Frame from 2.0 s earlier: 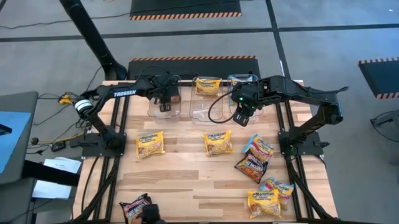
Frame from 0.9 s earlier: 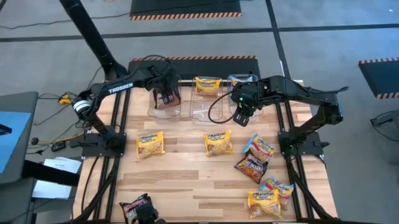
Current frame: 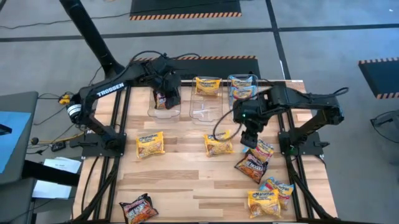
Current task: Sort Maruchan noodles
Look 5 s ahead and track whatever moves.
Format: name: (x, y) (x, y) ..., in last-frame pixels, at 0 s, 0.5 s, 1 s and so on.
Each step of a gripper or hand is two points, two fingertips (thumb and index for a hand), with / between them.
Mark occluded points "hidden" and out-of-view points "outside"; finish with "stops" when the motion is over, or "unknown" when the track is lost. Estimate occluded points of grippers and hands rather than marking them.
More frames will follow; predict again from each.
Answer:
robot's left gripper: (178, 95)/(180, 101) (178, 106)/(179, 112) (175, 120)/(175, 127) (174, 130)/(173, 137) (172, 134)/(170, 141) (171, 136)/(169, 143) (171, 136)/(169, 143) (170, 136)/(169, 143) (170, 136)/(169, 143) (170, 133)/(170, 140) (171, 132)/(172, 139)
robot's right gripper: (243, 143)/(246, 135) (253, 165)/(256, 157) (257, 184)/(260, 174) (258, 197)/(260, 186) (256, 205)/(258, 195) (264, 208)/(265, 197) (265, 202)/(265, 192) (262, 191)/(262, 181) (264, 191)/(263, 182) (263, 193)/(262, 186) (265, 197)/(264, 189)

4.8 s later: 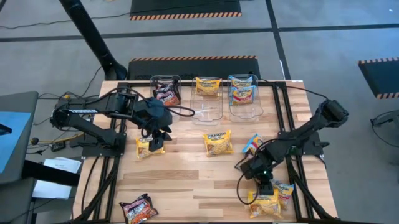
yellow Maruchan noodle packet: (264, 203) (264, 203) (264, 203) (265, 204) (265, 204) (258, 198) (244, 182) (227, 156) (216, 129) (210, 103) (206, 82)
robot's left gripper: (171, 132)/(172, 139) (171, 130)/(172, 137) (171, 129)/(172, 136) (172, 129)/(173, 136) (172, 129)/(173, 136) (172, 129)/(173, 136) (171, 129)/(172, 136) (171, 127)/(173, 133) (171, 125)/(173, 132) (170, 107)/(173, 114) (167, 97)/(171, 103)
robot's right gripper: (264, 195)/(263, 188) (265, 197)/(264, 189) (264, 198)/(263, 190) (264, 200)/(264, 194) (263, 198)/(263, 198) (258, 196)/(258, 196) (245, 181)/(245, 181) (229, 156)/(229, 156) (220, 126)/(220, 126) (215, 100)/(215, 100) (212, 80)/(212, 80)

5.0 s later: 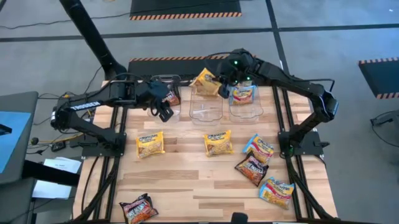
yellow Maruchan noodle packet: (206, 82) (207, 75) (206, 85) (208, 89) (208, 89) (208, 90) (208, 90) stops
human hand: outside outside (234, 223)/(238, 218) (231, 222)/(235, 217) (228, 218)/(233, 211) (226, 217)/(231, 210) (226, 219)/(231, 210) outside outside outside outside
robot's left gripper: (167, 97)/(171, 103) (164, 91)/(169, 97) (163, 90)/(168, 95) (164, 90)/(168, 95) (164, 90)/(168, 96) (164, 91)/(169, 97) (164, 91)/(169, 97) (164, 92)/(168, 98) (165, 93)/(169, 99) (165, 96)/(168, 102) (162, 105)/(165, 111)
robot's right gripper: (212, 80)/(212, 80) (214, 73)/(214, 73) (210, 83)/(210, 83) (211, 89)/(211, 89) (210, 89)/(210, 88) (209, 90)/(209, 88) (210, 91)/(211, 85) (212, 88)/(213, 81) (227, 99)/(228, 92) (230, 113)/(231, 106) (239, 124)/(240, 117)

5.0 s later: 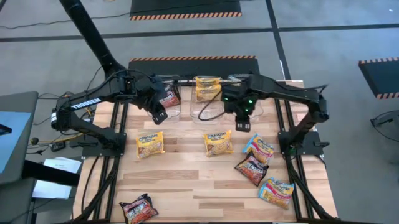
black and orange noodle packet: (252, 169) (252, 169) (252, 169) (252, 169) (252, 169) (252, 169) (251, 170) (251, 170) (248, 170) (238, 163) (229, 156)
robot's left gripper: (162, 105)/(165, 111) (159, 116)/(162, 121) (153, 124)/(157, 130) (153, 128)/(156, 134) (153, 130)/(156, 136) (153, 129)/(157, 135) (153, 129)/(157, 135) (153, 129)/(157, 135) (153, 129)/(157, 135) (159, 131)/(163, 137) (175, 131)/(179, 137)
robot's right gripper: (239, 124)/(240, 117) (252, 133)/(253, 126) (261, 145)/(263, 138) (264, 157)/(267, 150) (261, 166)/(265, 157) (259, 169)/(263, 161) (257, 170)/(262, 163) (257, 171)/(259, 167) (256, 172)/(257, 171) (248, 170)/(248, 170) (237, 158)/(237, 158)

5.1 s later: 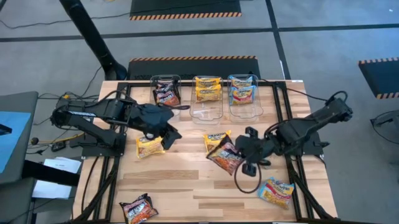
black and orange noodle packet: (227, 155) (224, 151) (223, 149) (222, 150) (219, 152) (216, 146) (215, 145) (214, 144) (212, 139) (208, 131) (192, 110)
robot's left gripper: (178, 131)/(181, 136) (193, 130)/(196, 135) (208, 133)/(210, 138) (213, 134)/(215, 140) (213, 135)/(215, 141) (213, 136)/(214, 142) (213, 136)/(214, 141) (214, 137)/(214, 138) (213, 136)/(213, 136) (204, 125)/(204, 125) (187, 98)/(187, 98)
robot's right gripper: (235, 155)/(235, 155) (232, 148)/(232, 148) (231, 148)/(231, 148) (231, 148)/(231, 148) (228, 149)/(228, 149) (224, 142)/(224, 142) (222, 142)/(222, 142) (223, 143)/(223, 142) (223, 142)/(223, 135) (223, 131)/(223, 121) (222, 114)/(223, 104)

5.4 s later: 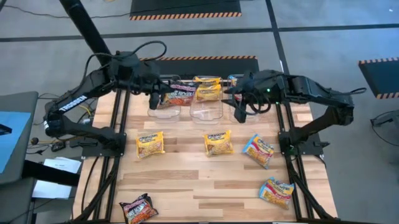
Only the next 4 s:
black and orange noodle packet: (178, 94) (178, 95) (174, 94) (169, 95) (165, 95) (164, 97) (164, 98) stops
robot's left gripper: (174, 89)/(174, 89) (175, 90)/(175, 90) (172, 89)/(172, 89) (165, 91)/(165, 91) (157, 88)/(157, 88) (156, 95)/(156, 95) (155, 98)/(155, 98) (158, 96)/(158, 96) (164, 97)/(164, 97)

